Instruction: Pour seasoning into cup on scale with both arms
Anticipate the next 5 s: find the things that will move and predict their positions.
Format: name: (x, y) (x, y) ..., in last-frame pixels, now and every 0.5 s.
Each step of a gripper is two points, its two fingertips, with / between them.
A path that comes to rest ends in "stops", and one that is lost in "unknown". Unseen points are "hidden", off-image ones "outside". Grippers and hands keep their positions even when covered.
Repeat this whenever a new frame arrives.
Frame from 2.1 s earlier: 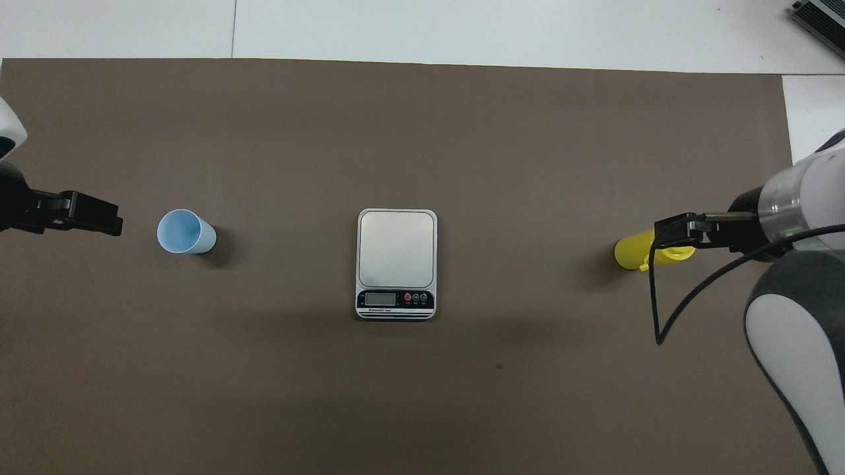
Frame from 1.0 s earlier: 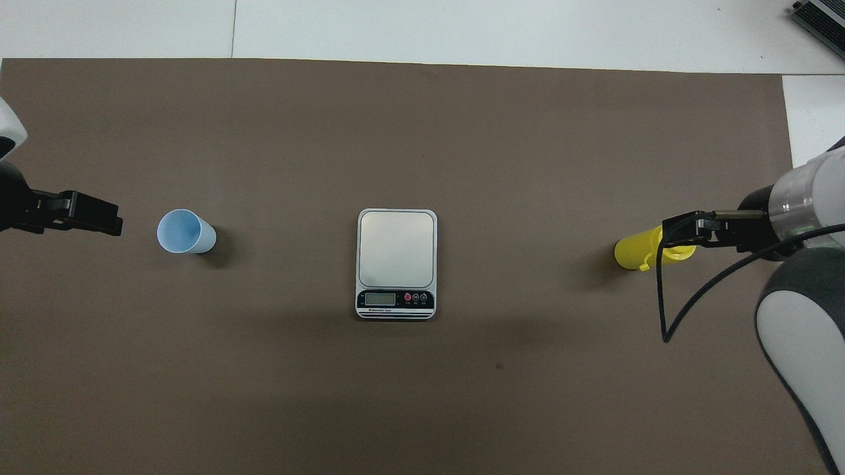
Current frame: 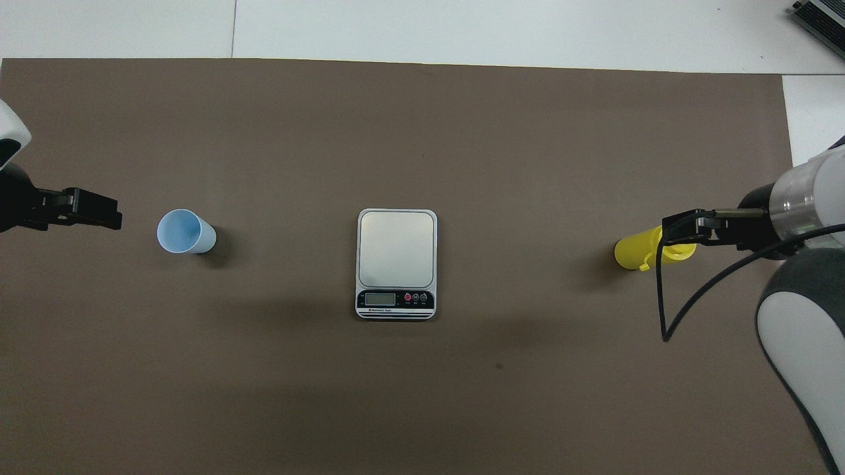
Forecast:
light blue cup: (186, 232) (186, 232) (186, 232) (186, 232) (186, 231) (181, 218) (190, 184) (281, 185) (355, 209) (386, 229) (394, 239)
robot's left gripper: (112, 219)/(42, 221) (137, 213)/(78, 221) (161, 214)/(110, 227) (178, 224)/(131, 240) (178, 228)/(144, 240) (163, 227)/(161, 228) (161, 189)/(159, 190) (270, 190)/(268, 190) (343, 214)/(341, 215) (371, 238)/(370, 238) (377, 241)/(375, 241)
robot's right gripper: (737, 241)/(668, 237) (742, 241)/(673, 236) (742, 241)/(673, 236) (742, 241)/(673, 236) (750, 242)/(681, 235) (751, 242)/(682, 235) (757, 243)/(689, 230) (794, 233)/(730, 203) (781, 217)/(733, 177) (753, 229)/(718, 184) (718, 253)/(689, 208)

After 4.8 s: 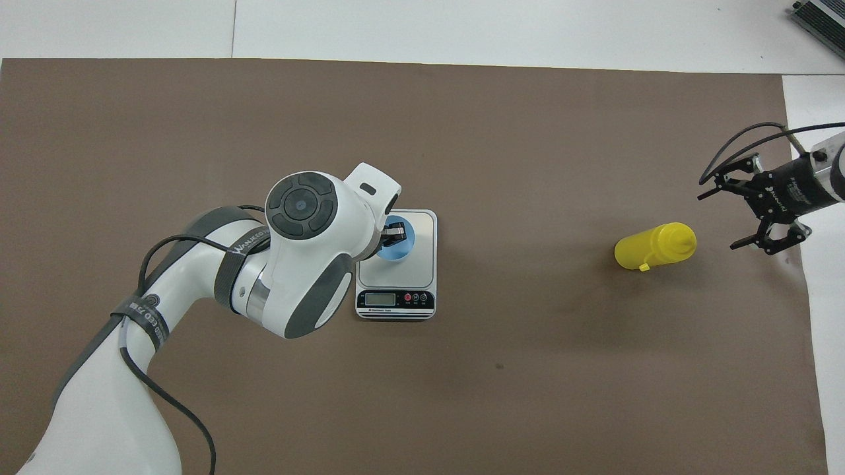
yellow squeeze bottle: (655, 247) (655, 247) (655, 254) (654, 246) (654, 245) (651, 244) (660, 225) (633, 168) (540, 130) (484, 114) (464, 121)
robot's left gripper: (377, 242)/(375, 242) (377, 242)/(375, 242) (386, 235)/(357, 242) (291, 201)/(235, 212) (183, 214)/(120, 215) (142, 221)/(72, 219) (133, 235)/(61, 233) (127, 237)/(54, 235) stops
robot's right gripper: (731, 244)/(700, 199) (691, 267)/(668, 221) (673, 281)/(653, 235) (667, 273)/(651, 226) (659, 273)/(645, 226) (643, 269)/(631, 227) (649, 242)/(645, 213) (621, 179)/(623, 148) (536, 125)/(541, 91) (481, 113)/(484, 83) (463, 125)/(454, 103)

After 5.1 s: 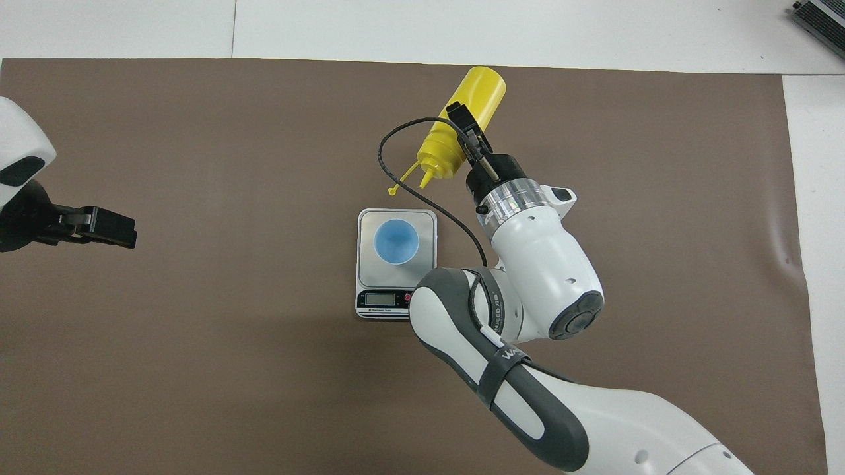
yellow squeeze bottle: (462, 123) (449, 129) (441, 139) (432, 145) (434, 138) (457, 120) (489, 103) (522, 93) (566, 82) (590, 79) (609, 82)
robot's right gripper: (462, 125)/(452, 105) (452, 131)/(437, 114) (447, 140)/(429, 126) (435, 148)/(416, 136) (436, 139)/(417, 126) (454, 121)/(440, 102) (494, 104)/(488, 80) (523, 97)/(512, 75) (568, 86)/(553, 67) (590, 85)/(572, 69) (609, 85)/(592, 69)

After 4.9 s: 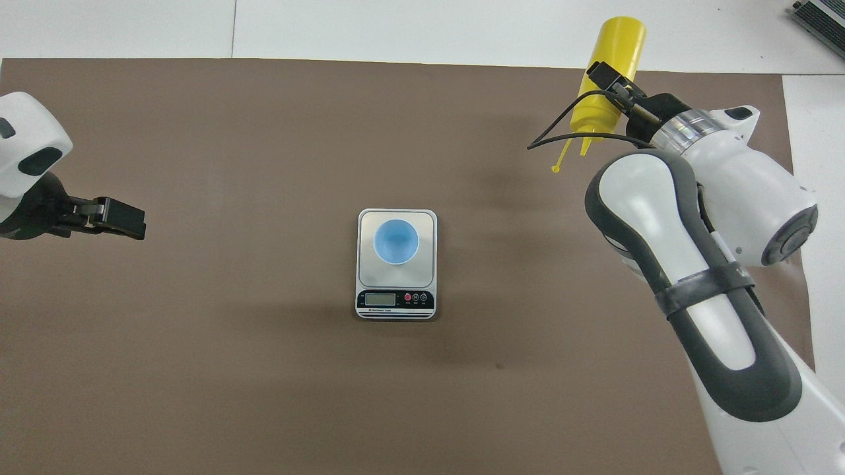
yellow squeeze bottle: (609, 79) (614, 95) (647, 121) (669, 184) (683, 236) (676, 233) (655, 216) (651, 219) (653, 225) stops
robot's right gripper: (609, 84)/(592, 68) (613, 99)/(596, 84) (648, 121)/(627, 112) (672, 185)/(648, 176) (683, 247)/(659, 231) (661, 247)/(646, 219) (649, 231)/(643, 203) (631, 239)/(629, 211) (675, 241)/(673, 191) (731, 253)/(704, 211) (768, 228)/(722, 200)

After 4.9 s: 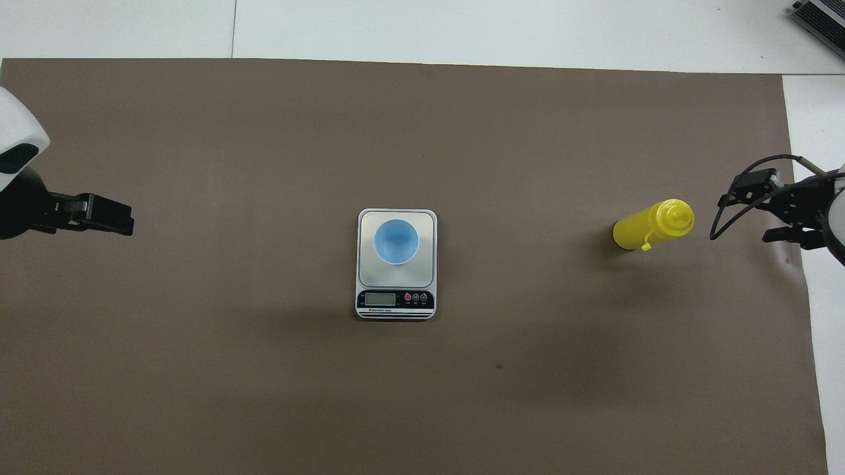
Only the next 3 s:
robot's right gripper: (766, 233)/(722, 202) (764, 223)/(704, 208) (795, 217)/(732, 201) (796, 215)/(731, 199) (821, 221)/(751, 205) (811, 223)/(741, 208) (797, 221)/(725, 209)

